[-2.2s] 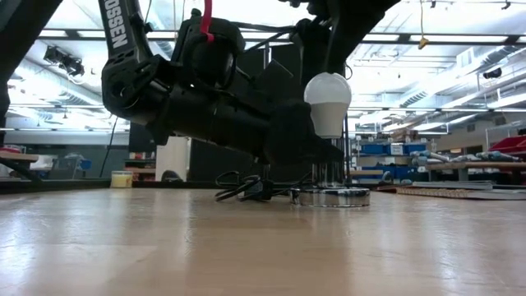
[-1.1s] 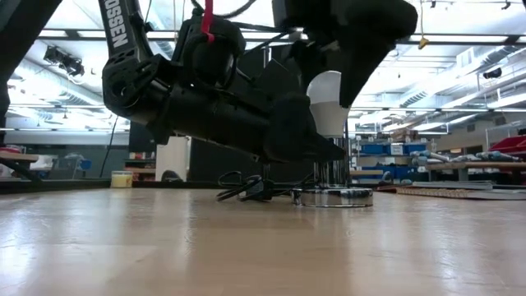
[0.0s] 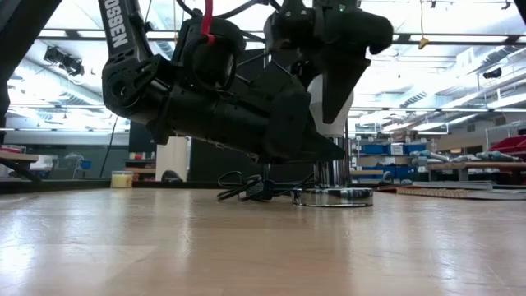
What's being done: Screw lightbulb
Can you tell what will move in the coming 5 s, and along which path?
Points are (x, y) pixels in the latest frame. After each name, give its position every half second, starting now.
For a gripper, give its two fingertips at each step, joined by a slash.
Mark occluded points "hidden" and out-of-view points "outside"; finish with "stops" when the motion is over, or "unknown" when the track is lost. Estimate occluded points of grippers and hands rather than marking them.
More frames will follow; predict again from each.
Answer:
white light bulb: (330, 107) (327, 107) (326, 107) (333, 107) (342, 105) (346, 104) (345, 105) (346, 105) (341, 104) (435, 178) (469, 181)
robot's left gripper: (331, 163)/(343, 161) (330, 163)/(343, 161) (331, 164)/(344, 161) (332, 165)/(344, 162) (332, 165)/(344, 163) (332, 166)/(344, 163) (332, 166)/(344, 163) (332, 166)/(344, 163) (332, 166)/(345, 163) (332, 168)/(344, 164) (324, 178)/(340, 177)
robot's right gripper: (329, 120)/(313, 126) (306, 118)/(312, 127) (302, 123)/(316, 132) (303, 117)/(313, 128) (292, 109)/(287, 120) (301, 52)/(289, 69) (360, 37)/(335, 50) (387, 72)/(360, 78) (368, 120)/(339, 120) (380, 123)/(349, 126) (448, 127)/(438, 132)

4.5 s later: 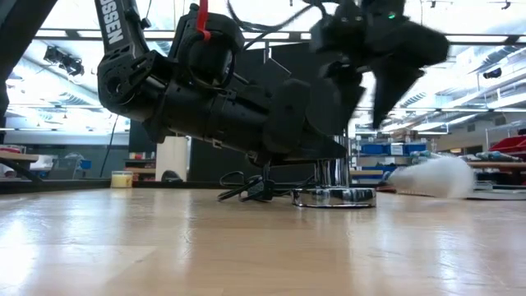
white light bulb: (435, 178) (469, 181) (483, 182) (483, 182) (480, 181) (462, 173) (420, 135) (379, 97) (348, 80) (359, 75) (377, 64)
chrome lamp base with socket: (333, 177) (329, 177) (328, 178) (329, 178) (330, 178) (331, 178) (335, 178) (339, 178) (343, 178) (359, 178) (370, 177)
black power cord: (256, 187) (256, 187) (255, 187) (255, 187) (255, 187) (256, 187) (258, 188) (260, 188) (261, 188) (268, 189) (271, 190)
robot's left gripper: (332, 168)/(344, 164) (324, 178)/(340, 177) (322, 178)/(341, 180) (324, 177)/(343, 177) (324, 180)/(342, 180) (326, 181)/(343, 181) (334, 180)/(346, 185) (337, 166)/(352, 166) (336, 170)/(352, 169) (359, 151)/(371, 147) (378, 135)/(389, 130)
robot's right gripper: (380, 123)/(349, 126) (448, 127)/(438, 132) (452, 125)/(447, 130) (465, 186)/(469, 183) (448, 202)/(454, 199) (439, 194)/(440, 192) (401, 88)/(387, 102) (383, 71)/(360, 93) (371, 91)/(348, 113) (390, 87)/(356, 110) (417, 84)/(369, 104)

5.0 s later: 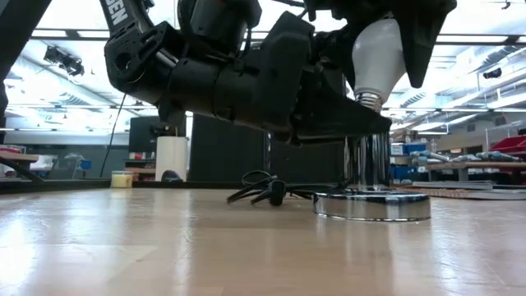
white light bulb: (377, 64) (374, 64) (370, 72) (371, 88) (369, 85) (363, 84) (359, 86) (355, 91) (353, 95) stops
chrome lamp base with socket: (370, 177) (366, 177) (364, 177) (367, 177) (373, 177) (368, 177) (364, 177) (359, 177) (355, 177) stops
robot's left gripper: (378, 135)/(389, 130) (369, 130)/(385, 129) (344, 147)/(369, 148) (350, 137)/(373, 137) (356, 126)/(379, 122) (349, 130)/(372, 130) (340, 153)/(366, 146) (338, 157)/(362, 152) (341, 156)/(364, 151) (346, 151)/(364, 146) (347, 154)/(363, 150)
robot's right gripper: (417, 84)/(369, 104) (413, 85)/(363, 103) (407, 97)/(361, 115) (402, 109)/(362, 125) (385, 104)/(356, 124) (379, 98)/(351, 118) (366, 112)/(343, 119) (367, 113)/(342, 118) (364, 132)/(342, 133) (350, 133)/(334, 136) (351, 116)/(339, 126)

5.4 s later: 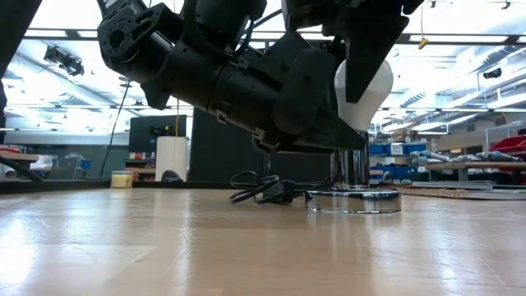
white light bulb: (361, 98) (360, 98) (369, 101) (415, 159) (434, 182) (430, 181) (424, 179) (415, 165) (400, 98) (386, 80) (380, 88)
chrome lamp base with socket: (352, 177) (352, 177) (352, 177) (352, 177) (353, 177) (352, 177) (351, 177) (351, 177) (355, 177) (362, 177) (360, 177)
robot's left gripper: (347, 153)/(363, 149) (347, 153)/(363, 149) (347, 154)/(363, 150) (347, 155)/(362, 151) (346, 156)/(362, 153) (345, 157)/(361, 154) (345, 158)/(360, 155) (345, 159)/(360, 156) (340, 173)/(357, 174) (348, 156)/(366, 155) (349, 140)/(369, 139)
robot's right gripper: (353, 99)/(335, 113) (354, 97)/(331, 110) (358, 125)/(322, 128) (376, 98)/(343, 106) (401, 105)/(393, 112) (404, 187)/(404, 179) (395, 203)/(397, 196) (387, 193)/(387, 187) (395, 104)/(382, 119) (384, 90)/(368, 112) (395, 107)/(377, 133)

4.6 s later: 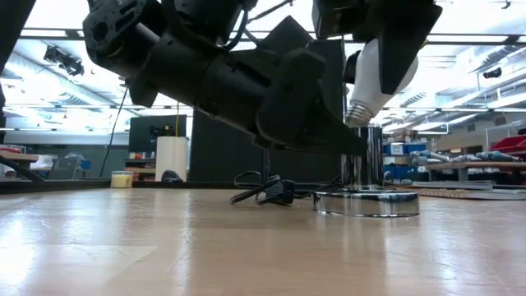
white light bulb: (383, 79) (379, 90) (360, 91) (344, 79) (334, 70) (332, 75) (333, 83) (334, 87) (327, 93) (330, 94) (332, 91)
chrome lamp base with socket: (364, 177) (359, 177) (348, 177) (339, 177) (328, 177) (327, 177) (323, 177) stops
black power cord: (274, 189) (272, 189) (270, 189) (268, 190) (266, 190) stops
robot's left gripper: (348, 151)/(366, 151) (350, 138)/(370, 136) (351, 137)/(371, 135) (350, 139)/(371, 137) (344, 135)/(363, 134) (339, 125)/(358, 122) (327, 133)/(346, 132) (329, 130)/(353, 125) (303, 143)/(326, 141) (307, 164)/(334, 163) (306, 162)/(330, 165)
robot's right gripper: (390, 90)/(373, 114) (395, 115)/(377, 140) (346, 98)/(336, 122) (330, 82)/(318, 109) (324, 73)/(306, 101) (324, 80)/(307, 105) (320, 92)/(304, 114) (316, 94)/(301, 115) (306, 101)/(295, 117) (300, 89)/(287, 110) (304, 56)/(290, 82)

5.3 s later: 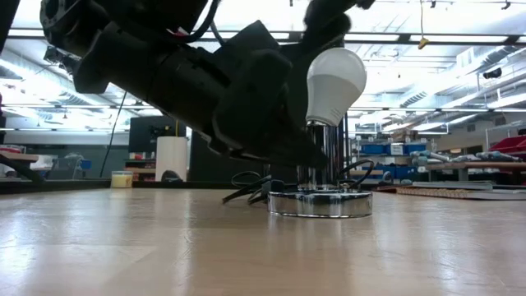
white light bulb: (333, 90) (334, 90) (321, 89) (306, 120) (297, 161) (298, 174) (298, 174) (293, 171) (291, 173) (293, 176) (295, 176)
robot's left gripper: (305, 168)/(328, 168) (310, 163)/(332, 163) (311, 161)/(334, 161) (311, 161)/(334, 160) (310, 172)/(331, 171) (259, 147)/(268, 150) (261, 152)/(271, 163) (272, 154)/(277, 171) (270, 150)/(276, 168) (269, 163)/(274, 178) (277, 168)/(279, 180)
robot's right gripper: (313, 27)/(301, 53) (399, 65)/(375, 82) (373, 55)/(350, 77) (372, 47)/(349, 71) (370, 73)/(353, 90) (327, 114)/(321, 121) (305, 122)/(307, 131) (310, 144)/(308, 157) (307, 159)/(306, 168) (311, 154)/(311, 157) (315, 172)/(313, 170)

